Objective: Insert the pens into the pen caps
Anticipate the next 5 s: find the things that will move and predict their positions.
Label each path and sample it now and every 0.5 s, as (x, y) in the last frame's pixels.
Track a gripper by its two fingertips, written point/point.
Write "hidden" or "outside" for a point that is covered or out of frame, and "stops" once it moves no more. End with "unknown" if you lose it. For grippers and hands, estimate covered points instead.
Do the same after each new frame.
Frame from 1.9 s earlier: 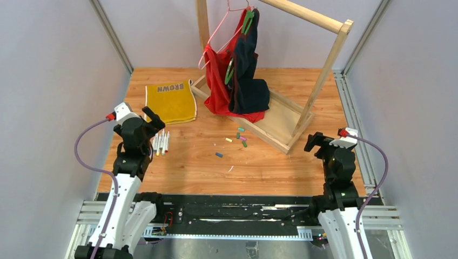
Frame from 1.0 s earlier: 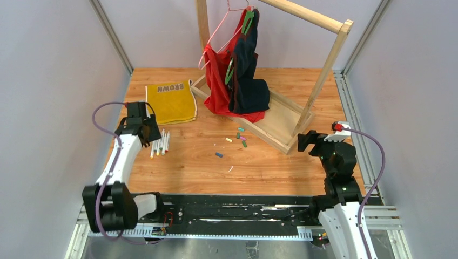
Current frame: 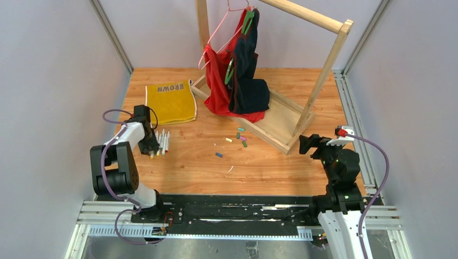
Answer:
white pen: (152, 148) (152, 148) (152, 148) hidden (199, 128) (214, 135) (219, 140) (220, 143) (218, 143) (211, 136) (180, 115)
robot's left gripper: (149, 154)/(154, 152) (149, 155)/(154, 154) (150, 154)/(152, 154) (147, 144)/(149, 143) (185, 134)/(187, 135) (213, 146)/(214, 147) (216, 150)/(217, 151) (217, 151)/(218, 152) (215, 148)/(220, 156) (212, 146)/(213, 147) (180, 125)/(182, 125)
robot's right gripper: (301, 135)/(321, 137) (301, 135)/(321, 137) (301, 135)/(322, 137) (298, 137)/(318, 138) (281, 144)/(295, 142) (250, 160)/(262, 152) (231, 140)/(240, 130) (220, 139)/(226, 133) (216, 138)/(217, 137) (216, 140)/(219, 136) (223, 155)/(231, 149)

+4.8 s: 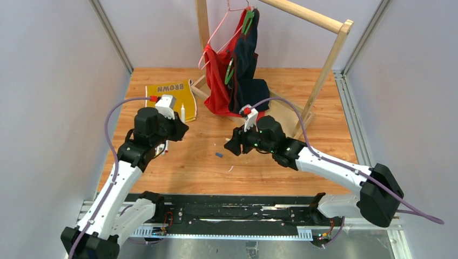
white pen: (182, 115) (175, 114) (175, 114) (175, 114) (175, 115) (194, 121) (214, 128) (226, 132) (230, 135) stops
blue pen cap: (219, 155) hidden hidden hidden hidden hidden (235, 121) (236, 117) (236, 114) (233, 115) (232, 117)
robot's left gripper: (186, 126)/(188, 126) (178, 125)/(180, 125) (178, 125)/(180, 125) (178, 125)/(180, 125) (178, 126)/(180, 126) (183, 124)/(185, 124) (219, 140)/(220, 141) (232, 146)/(233, 146) (235, 148)/(236, 149) stops
robot's right gripper: (224, 146)/(232, 141) (214, 159)/(221, 151) (216, 158)/(221, 153) (217, 156)/(219, 152) (219, 157)/(222, 154) (226, 151)/(227, 151) (235, 127)/(236, 127) (237, 118)/(237, 118) (236, 115)/(237, 115) (233, 117)/(234, 117) (232, 120)/(233, 120)

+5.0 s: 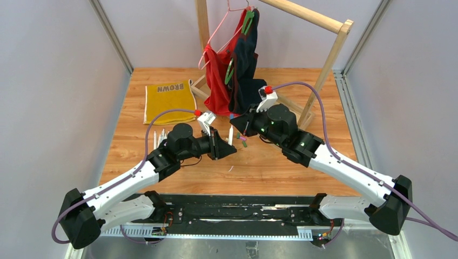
white pen: (231, 136) (230, 135) (229, 133) (230, 132) (228, 135) (227, 140) (226, 144) stops
blue pen cap: (232, 117) (230, 120) (230, 121) (230, 120) (230, 124) (228, 129) (228, 134) hidden (230, 138) stops
robot's left gripper: (235, 149)/(236, 149) (235, 148)/(236, 148) (234, 146)/(235, 146) (235, 144)/(236, 144) (234, 144)/(235, 145) (232, 144)/(234, 144) (229, 155)/(230, 156) stops
robot's right gripper: (232, 120)/(233, 120) (231, 122)/(231, 122) (229, 124)/(230, 124) (230, 123)/(231, 123) (229, 124)/(231, 123) (227, 139)/(238, 131) (231, 139)/(239, 130) (225, 140)/(230, 133) (226, 136)/(228, 134) stops

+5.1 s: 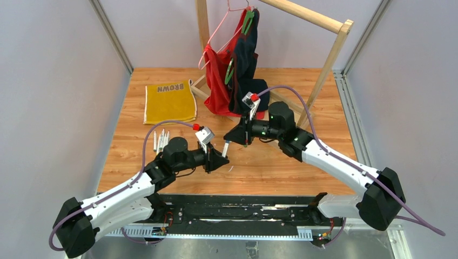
white pen: (225, 148) (224, 150) (222, 151) (221, 152) (219, 152) (218, 153) (217, 153) (217, 156) (217, 156) (215, 157) (215, 160)
blue pen cap: (228, 140) (226, 140) (225, 142) (224, 143) (222, 144) (220, 144) (219, 145) hidden hidden hidden hidden
robot's left gripper: (228, 158)/(229, 160) (225, 158)/(226, 160) (224, 160)/(225, 161) (222, 161)/(223, 162) (220, 161)/(221, 162) (219, 162)/(220, 163) (218, 162)/(219, 163) (218, 163)/(219, 165) (220, 163)/(220, 165) (218, 165)/(218, 166) (217, 168)/(218, 169)
robot's right gripper: (224, 138)/(225, 136) (223, 139)/(224, 138) (222, 141)/(223, 140) (221, 142)/(222, 141) (219, 144)/(221, 143) (218, 145)/(219, 143) (217, 145)/(218, 144) (217, 150)/(218, 149) (216, 151)/(217, 149) (214, 153)/(216, 151) (215, 156)/(217, 155)

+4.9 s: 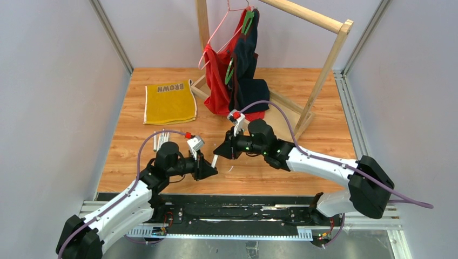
white pen: (215, 160) (216, 164) (216, 163) (213, 142) (213, 139) (217, 146) (219, 147) (220, 148) (220, 149) (220, 150) (220, 154)
blue pen cap: hidden hidden hidden (212, 127) (212, 131) (217, 139) hidden hidden hidden hidden hidden
robot's left gripper: (216, 167)/(217, 168) (219, 171)/(220, 172) (220, 175)/(220, 177) (221, 162)/(221, 163) (219, 145)/(220, 146) (223, 151)/(224, 153) (226, 154)/(227, 156) (226, 155)/(227, 157) (226, 155)/(227, 157) (226, 156)/(227, 158) (225, 161)/(226, 162)
robot's right gripper: (215, 156)/(216, 154) (216, 160)/(217, 158) (215, 165)/(215, 163) (221, 165)/(223, 160) (236, 168)/(241, 159) (231, 145)/(236, 132) (221, 139)/(226, 128) (215, 140)/(218, 131) (214, 140)/(216, 137) (214, 141)/(215, 139) (215, 146)/(216, 144)

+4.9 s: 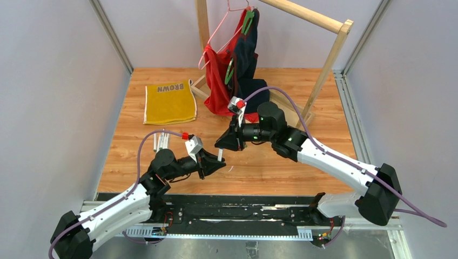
white pen: (220, 154) (220, 157) (220, 158) (219, 158) (217, 158) (216, 157) (216, 157) (210, 147) (211, 145) (220, 155) (222, 158)
blue pen cap: hidden hidden hidden hidden hidden hidden hidden (205, 129) (211, 136) (221, 148) hidden
robot's left gripper: (225, 160)/(226, 162) (225, 163)/(225, 165) (224, 165)/(225, 167) (223, 165)/(224, 166) (221, 166)/(222, 167) (220, 165)/(220, 166) (219, 164)/(220, 165) (213, 146)/(214, 147) (214, 147)/(215, 148) (224, 162)/(225, 164) (224, 162)/(225, 164)
robot's right gripper: (215, 145)/(216, 143) (216, 149)/(217, 147) (216, 150)/(217, 148) (215, 150)/(216, 149) (214, 152)/(215, 150) (213, 152)/(214, 151) (213, 152)/(214, 150) (221, 181)/(226, 174) (226, 163)/(232, 154) (220, 145)/(226, 135) (220, 149)/(225, 141)

